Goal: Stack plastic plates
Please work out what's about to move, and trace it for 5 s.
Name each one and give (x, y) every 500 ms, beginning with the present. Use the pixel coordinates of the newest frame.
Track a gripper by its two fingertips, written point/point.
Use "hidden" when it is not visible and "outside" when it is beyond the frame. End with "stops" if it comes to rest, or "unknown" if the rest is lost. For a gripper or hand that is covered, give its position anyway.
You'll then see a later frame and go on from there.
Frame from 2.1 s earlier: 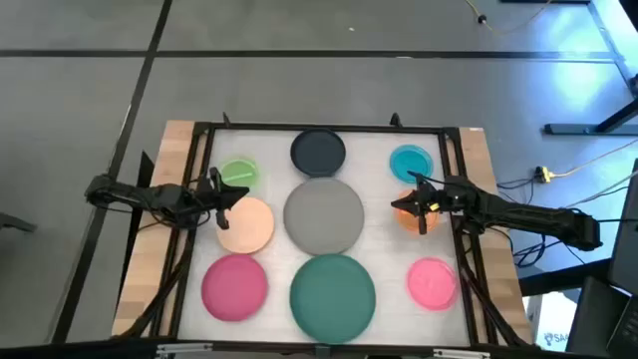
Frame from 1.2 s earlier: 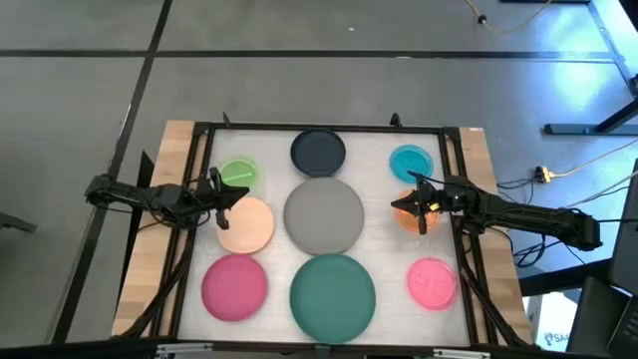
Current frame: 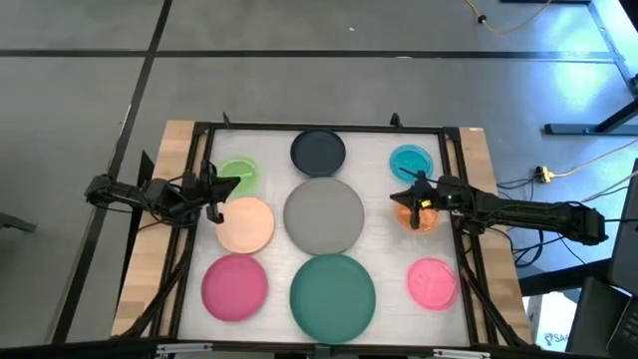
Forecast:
large dark green plate: (332, 298) (332, 298) (332, 298) (332, 298) (332, 298) (332, 298) (332, 298) (332, 298) (332, 296) (346, 300) (357, 295)
robot's left gripper: (239, 178)/(240, 179) (237, 180)/(238, 180) (239, 169)/(239, 169) (250, 167)/(251, 168) (252, 172)/(252, 173) (247, 167)/(247, 168) (244, 166)/(244, 166) stops
robot's right gripper: (391, 197)/(391, 196) (389, 191)/(389, 191) (390, 181)/(390, 181) (380, 184)/(380, 183) (357, 219)/(357, 218) (347, 236)/(347, 236) (354, 248)/(353, 237) (355, 260)/(354, 249) (355, 266)/(355, 256) (355, 264)/(355, 263) (354, 259)/(354, 259)

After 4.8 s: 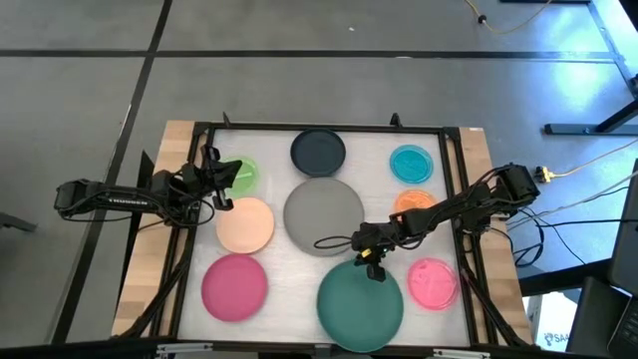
large dark green plate: (360, 306) (352, 279) (339, 250) (326, 220) (322, 215) stops
robot's right gripper: (355, 263)/(355, 263) (350, 235)/(350, 235) (341, 180)/(341, 179) (336, 181)/(336, 180) (335, 184)/(336, 183) (336, 180)/(339, 170) (341, 172)/(340, 162) (341, 177)/(339, 168) (338, 171)/(337, 166) (339, 165)/(338, 160) (339, 161)/(338, 156)

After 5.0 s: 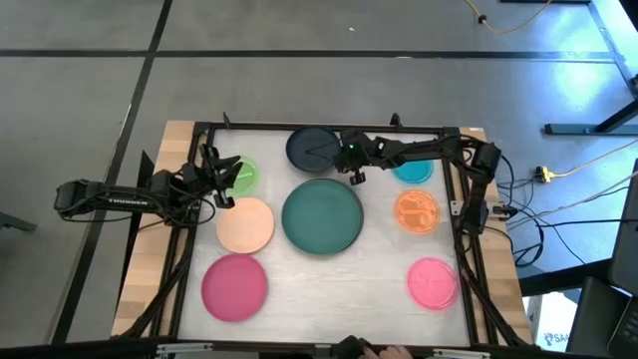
black plate: (313, 150) (312, 150) (314, 148) (320, 142) (315, 174) (316, 203) (319, 209) stops
robot's left gripper: (241, 157)/(242, 162) (241, 157)/(242, 162) (241, 156)/(242, 161) (240, 156)/(242, 160) (240, 156)/(242, 160) (253, 173)/(254, 178) (257, 188)/(257, 193) (268, 200)/(267, 205) (271, 226)/(270, 231) (265, 248)/(265, 254) (259, 261)/(259, 266)
robot's right gripper: (339, 161)/(338, 156) (336, 163)/(335, 158) (335, 163)/(334, 159) (335, 158)/(335, 157) (332, 195)/(332, 194) (335, 232)/(335, 232) (333, 237)/(332, 232) (334, 254)/(330, 240) (339, 268)/(334, 254) (345, 279)/(340, 264) (335, 266)/(331, 251)

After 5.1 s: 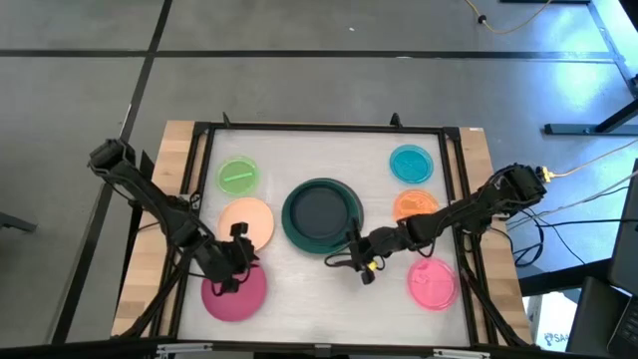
magenta plate: (234, 287) (234, 287) (239, 296) (246, 299) (273, 288) (303, 243) (317, 212) (318, 210) (317, 213) stops
robot's left gripper: (259, 260)/(259, 266) (263, 264)/(261, 269) (262, 267)/(260, 271) (262, 266)/(261, 270) (273, 261)/(273, 261) (300, 209)/(300, 210) (300, 182)/(300, 183) (307, 186)/(307, 187) (301, 202)/(302, 209) (273, 238)/(274, 245) (263, 247)/(264, 254)
robot's right gripper: (335, 265)/(331, 250) (336, 267)/(332, 253) (336, 267)/(332, 252) (336, 267)/(332, 252) (342, 259)/(339, 244) (351, 242)/(350, 227) (351, 236)/(351, 221) stops

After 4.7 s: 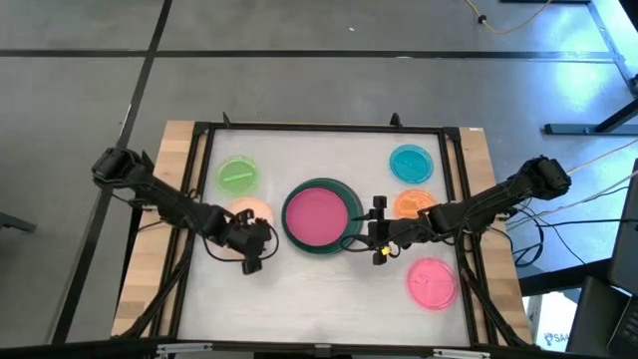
peach plate: (245, 224) (250, 223) (255, 221) (276, 214) (298, 206) (309, 205) (315, 207) (317, 211) (318, 215) stops
robot's left gripper: (265, 242)/(266, 249) (260, 246)/(262, 253) (264, 247)/(264, 248) (265, 229)/(265, 229) (299, 235)/(299, 236) (307, 228)/(307, 229) (314, 236)/(314, 236) (313, 233)/(312, 239) (278, 213)/(280, 222) (246, 192)/(249, 198) (245, 191)/(248, 196)

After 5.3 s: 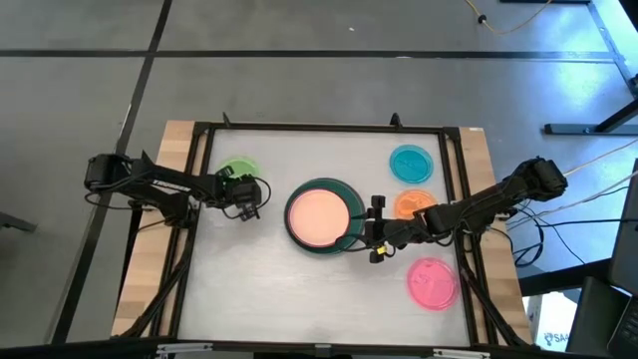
small translucent lime plate: (238, 176) (252, 180) (265, 184) (298, 196) (318, 216) stops
small translucent blue plate: (411, 164) (411, 164) (411, 164) (411, 164) (411, 164) (411, 164) (411, 164) (411, 164) (411, 164) (411, 163) (396, 160)
robot's left gripper: (245, 188)/(247, 193) (250, 193)/(250, 193) (269, 200)/(269, 200) (292, 217)/(292, 218) (311, 234)/(311, 234) (311, 235)/(311, 238) (309, 256)/(308, 265) (296, 279)/(295, 287) (300, 271)/(299, 280) stops
robot's right gripper: (350, 233)/(351, 219) (350, 233)/(351, 219) (350, 233)/(351, 219) (350, 233)/(351, 219) (350, 233)/(351, 219) (350, 233)/(351, 219) (352, 223)/(355, 209) (367, 188)/(375, 177) (390, 177)/(399, 170) (395, 175)/(400, 171) (388, 171)/(389, 171)

